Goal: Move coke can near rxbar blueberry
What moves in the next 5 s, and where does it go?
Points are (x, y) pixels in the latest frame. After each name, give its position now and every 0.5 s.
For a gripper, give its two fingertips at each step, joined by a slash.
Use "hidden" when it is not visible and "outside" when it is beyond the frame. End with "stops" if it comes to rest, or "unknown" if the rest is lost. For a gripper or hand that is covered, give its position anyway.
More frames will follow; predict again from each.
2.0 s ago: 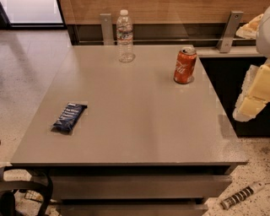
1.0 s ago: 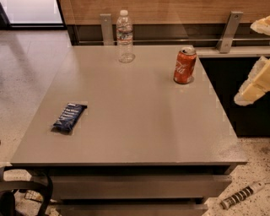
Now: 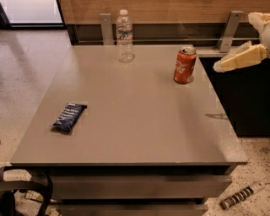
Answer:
red coke can: (185, 65) (185, 65) (185, 65) (185, 65) (185, 65) (185, 65) (185, 65) (186, 64) (187, 61) (185, 61) (184, 60)
robot gripper: (216, 67)/(250, 16) (212, 67)/(246, 20) (209, 67)/(243, 26) (205, 66)/(237, 35) (200, 68)/(229, 43) (194, 70)/(220, 48) (186, 72)/(212, 50) (181, 68)/(201, 52) (181, 63)/(189, 54) (179, 63)/(186, 54) (178, 62)/(185, 53)

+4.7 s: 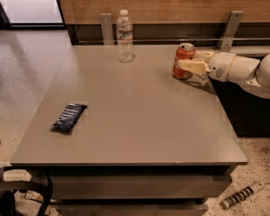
red coke can: (184, 62) (183, 59) (179, 59) (169, 64) (153, 78) (139, 81) (126, 83) (116, 95) (109, 102) (105, 105) (104, 105)
robot gripper: (178, 64)/(186, 54) (178, 61)/(185, 52) (174, 62)/(180, 51) (164, 67)/(171, 56) (148, 82)/(154, 70) (134, 87)/(140, 73) (121, 91)/(127, 75) (110, 103)/(116, 87) (103, 110)/(110, 94) (99, 113)/(106, 97) (98, 113)/(105, 97)

